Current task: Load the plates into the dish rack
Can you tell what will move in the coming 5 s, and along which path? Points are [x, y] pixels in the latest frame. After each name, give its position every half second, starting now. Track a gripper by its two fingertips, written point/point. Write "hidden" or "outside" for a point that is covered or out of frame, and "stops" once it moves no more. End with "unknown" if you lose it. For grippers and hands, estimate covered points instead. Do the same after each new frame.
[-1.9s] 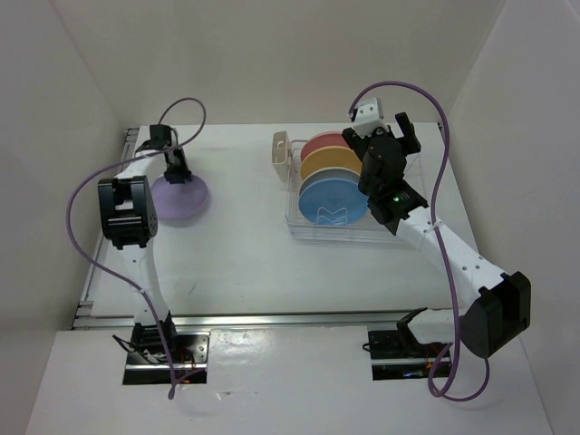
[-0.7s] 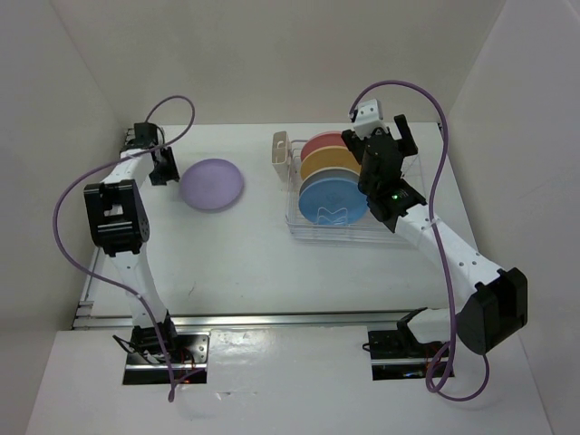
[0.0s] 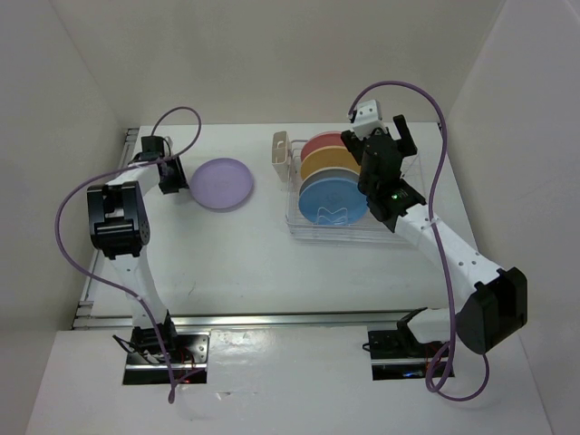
purple plate: [222, 183] [222, 183] [223, 183] [224, 183] [232, 174] [244, 154] [299, 151] [328, 164] [332, 169] [329, 167] [339, 187]
robot's left gripper: [179, 190]/[188, 187] [173, 177]/[183, 174] [191, 177]/[201, 175] [195, 182]/[204, 180] [206, 178]/[206, 178] [195, 120]/[195, 120] [268, 128]/[268, 128] [299, 145]/[299, 145] [304, 151]/[304, 151] [298, 149]/[298, 149] [318, 170]/[318, 170]

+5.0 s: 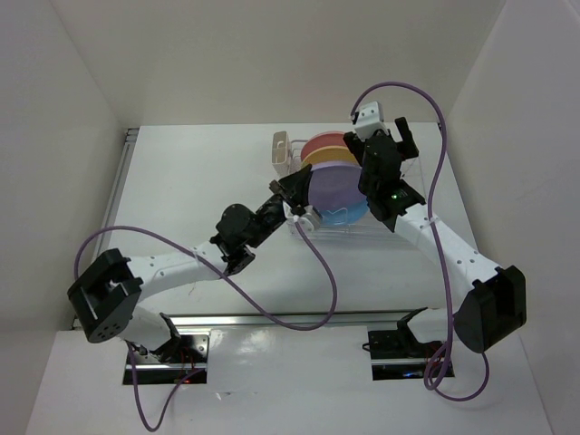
purple plate: [339, 186] [342, 198] [341, 193] [339, 196] [339, 206] [337, 208] [330, 203] [323, 201] [329, 207] [333, 208] [334, 208]
robot's left gripper: [313, 166]/[313, 166] [324, 180]/[324, 180] [326, 172]/[326, 172] [327, 173]/[327, 173] [323, 181]/[326, 188] [316, 173]/[325, 190] [300, 155]/[318, 177] [298, 154]/[318, 176] [312, 161]/[329, 185] [322, 166]/[338, 193] [314, 187]/[329, 215]
robot's right gripper: [374, 141]/[408, 132] [373, 145]/[407, 136] [373, 145]/[407, 135] [373, 145]/[406, 136] [373, 146]/[406, 137] [371, 148]/[404, 138] [369, 148]/[403, 139] [368, 150]/[402, 140] [371, 151]/[404, 141] stops

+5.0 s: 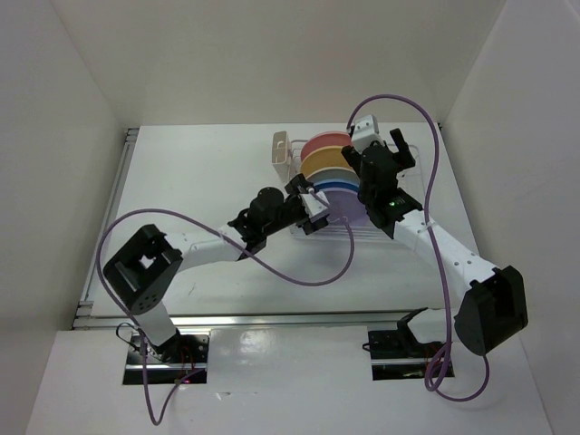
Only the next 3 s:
robot's left gripper: [315, 186]/[329, 214] [308, 206]/[323, 236] [268, 146]/[296, 166] [241, 77]/[276, 90] [221, 91]/[255, 99] [212, 85]/[248, 90] [210, 89]/[246, 93]
robot's right gripper: [372, 154]/[404, 144] [370, 155]/[403, 145] [371, 152]/[405, 142] [406, 39]/[456, 39] [384, 50]/[429, 47] [381, 61]/[427, 57] [376, 60]/[422, 55]

